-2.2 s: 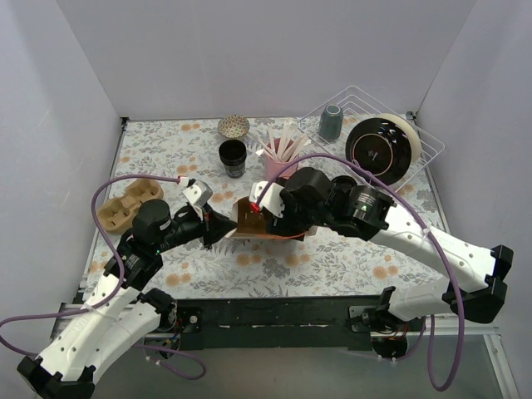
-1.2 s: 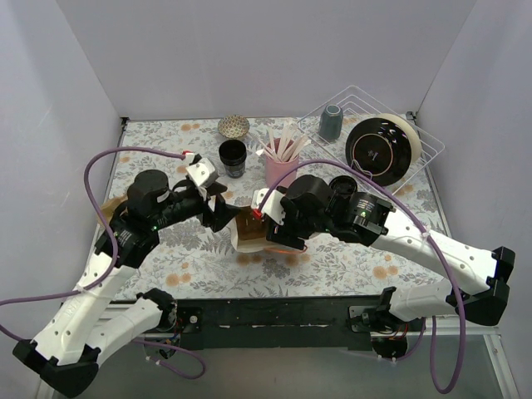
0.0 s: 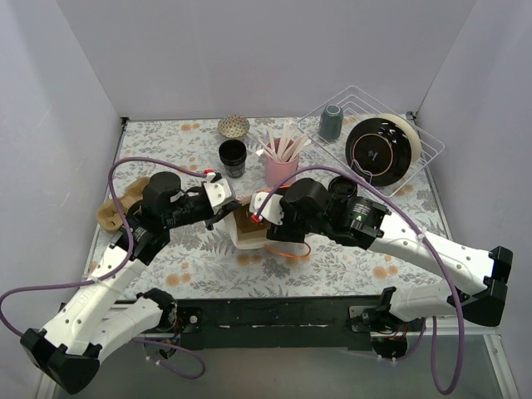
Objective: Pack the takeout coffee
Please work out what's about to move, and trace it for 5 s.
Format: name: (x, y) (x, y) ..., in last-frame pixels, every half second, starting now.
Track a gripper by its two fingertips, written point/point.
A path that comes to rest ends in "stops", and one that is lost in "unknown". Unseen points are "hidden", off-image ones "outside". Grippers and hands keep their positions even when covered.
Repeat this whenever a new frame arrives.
paper bag with orange handles: (267, 221) (266, 223) (265, 224) (266, 226) (268, 228) (270, 229) (271, 229) (271, 229) (274, 234) (278, 240) (276, 238)
robot's left gripper: (241, 203)/(242, 205) (239, 205)/(240, 207) (238, 210)/(239, 212) (237, 211)/(238, 213) (236, 218)/(237, 220) (242, 227)/(242, 229) (244, 229)/(244, 231) (244, 230)/(244, 232) (245, 234)/(245, 237) (254, 250)/(254, 252) (258, 249)/(258, 251)
robot's right gripper: (282, 226)/(287, 200) (282, 222)/(282, 196) (281, 226)/(279, 202) (279, 223)/(277, 199) (284, 218)/(281, 194) (291, 227)/(287, 203) (289, 227)/(285, 204) (281, 224)/(277, 202) (278, 227)/(274, 204) (289, 237)/(283, 214) (284, 236)/(278, 213)

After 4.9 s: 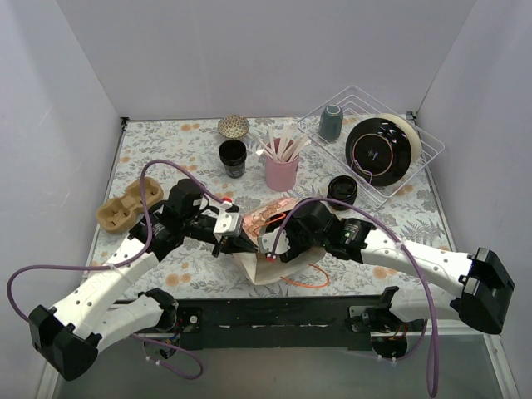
paper bag with orange handles: (277, 240) (275, 233) (273, 229) (269, 230) (265, 232) (260, 228) (255, 224) (250, 220) (255, 221) (262, 223) (268, 225)
robot's left gripper: (258, 250)/(258, 252) (254, 241)/(254, 243) (249, 236)/(249, 239) (250, 240)/(250, 242) (252, 242)/(252, 244) (253, 239)/(253, 242) (248, 232)/(248, 234) (236, 226)/(237, 228) (237, 223)/(237, 225) (240, 233)/(241, 235) (240, 233)/(241, 235)
robot's right gripper: (285, 237)/(280, 214) (282, 232)/(278, 209) (282, 229)/(275, 208) (276, 228)/(269, 208) (274, 230)/(265, 212) (268, 228)/(259, 209) (263, 224)/(254, 205) (256, 221)/(246, 201) (258, 222)/(249, 201) (271, 225)/(265, 198) (275, 227)/(270, 206)

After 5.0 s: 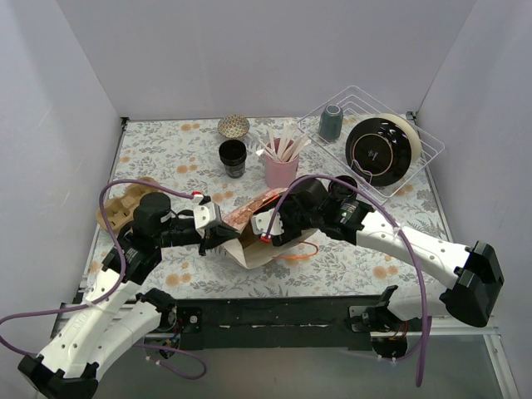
paper bag with orange handles: (268, 225) (268, 227) (267, 232) (267, 234) (264, 235) (261, 236) (260, 236) (262, 235) (267, 228) (268, 222) (264, 223)
black lidded coffee cup: hidden hidden (278, 234) (280, 234) (277, 234) (274, 234) (272, 235) (271, 234) (275, 224) (276, 216) (272, 221)
robot's left gripper: (240, 233)/(241, 235) (241, 234)/(241, 236) (244, 230)/(245, 232) (244, 232)/(244, 234) (244, 232)/(244, 234) (243, 234)/(243, 236) (242, 233)/(242, 235) (242, 232)/(243, 235) (242, 223)/(243, 226) stops
robot's right gripper: (275, 227)/(270, 206) (272, 222)/(271, 218) (266, 215)/(265, 215) (272, 220)/(272, 220) (275, 224)/(275, 224) (268, 232)/(268, 232) (272, 225)/(272, 225) (277, 213)/(277, 213) (289, 227)/(289, 227) (290, 235)/(290, 235) (282, 224)/(282, 218)

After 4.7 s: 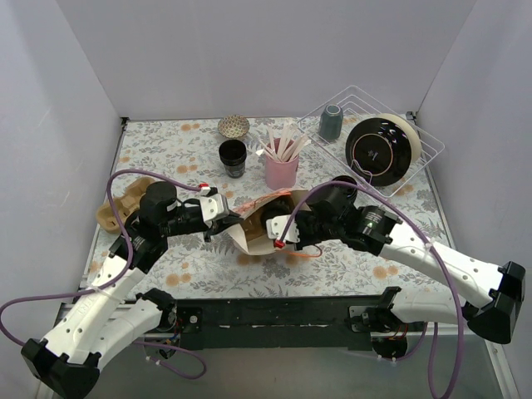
paper bag with orange handles: (268, 222) (260, 224) (259, 225) (258, 226) (256, 223) (253, 222) (252, 221) (251, 221) (250, 222) (244, 214) (234, 209)
black lidded coffee cup: (275, 216) (269, 226) (266, 227) (263, 227) (259, 225) (257, 224) (256, 224) (255, 226) (254, 231) (249, 219) (262, 204)
robot's left gripper: (244, 218)/(244, 220) (242, 221)/(242, 223) (242, 226)/(242, 229) (243, 230)/(243, 232) (241, 229)/(241, 232) (236, 225)/(237, 227) (234, 224)/(235, 226) (232, 224)/(232, 226) (228, 224)/(229, 226) (227, 220)/(228, 222) (225, 212)/(226, 214)
robot's right gripper: (288, 231)/(288, 230) (276, 222)/(277, 207) (267, 225)/(273, 205) (259, 224)/(270, 202) (255, 220)/(265, 200) (255, 225)/(264, 207) (256, 222)/(260, 214) (255, 223)/(259, 215) (256, 229)/(259, 221) (252, 220)/(256, 212) (263, 199)/(267, 190)

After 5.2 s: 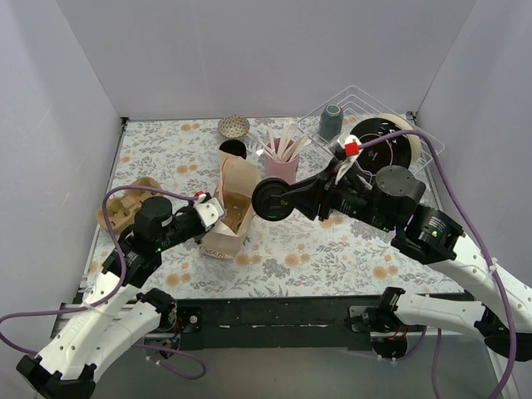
paper bag with orange handles: (230, 208) (230, 210) (224, 211) (232, 213) (244, 215) (249, 216) (256, 213) (254, 212) (244, 207) stops
black lidded coffee cup: (273, 199) (286, 183) (293, 203) (301, 237) (305, 245) stops
robot's left gripper: (223, 213)/(224, 215) (220, 225)/(221, 227) (209, 222)/(210, 225) (210, 223)/(211, 225) (220, 227)/(221, 229) (225, 225)/(225, 227) (232, 217)/(232, 220) (230, 211)/(233, 219) (197, 179)/(220, 185) (180, 198)/(198, 186) (182, 216)/(199, 204)
robot's right gripper: (283, 193)/(289, 186) (294, 165)/(302, 162) (304, 190)/(312, 190) (309, 227)/(314, 228) (316, 239)/(326, 243) (324, 207)/(340, 210) (287, 185)/(302, 177) (286, 183)/(286, 183) (274, 188)/(274, 188) (278, 186)/(278, 186) (280, 186)/(280, 186)

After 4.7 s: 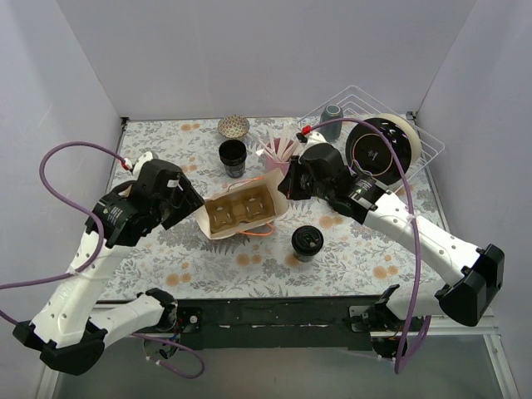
paper bag with orange handles: (242, 205) (242, 204) (242, 202) (242, 201) (242, 203) (242, 205) (244, 205) (242, 212) (240, 217) (236, 227) (235, 230)
robot's left gripper: (183, 212)/(201, 199) (185, 220)/(202, 208) (199, 212)/(212, 206) (197, 200)/(199, 199) (191, 204)/(198, 203) (189, 211)/(202, 209) (201, 201)/(203, 201) (199, 208)/(201, 207) (200, 203)/(202, 204) (196, 209)/(199, 209) (195, 210)/(197, 211)
robot's right gripper: (279, 186)/(279, 186) (280, 186)/(280, 186) (280, 186)/(280, 186) (283, 188)/(283, 188) (278, 186)/(278, 186) (281, 190)/(281, 190) (285, 193)/(285, 193) (287, 195)/(297, 191) (313, 179)/(330, 175) (300, 223)/(321, 216) (297, 241)/(319, 233)

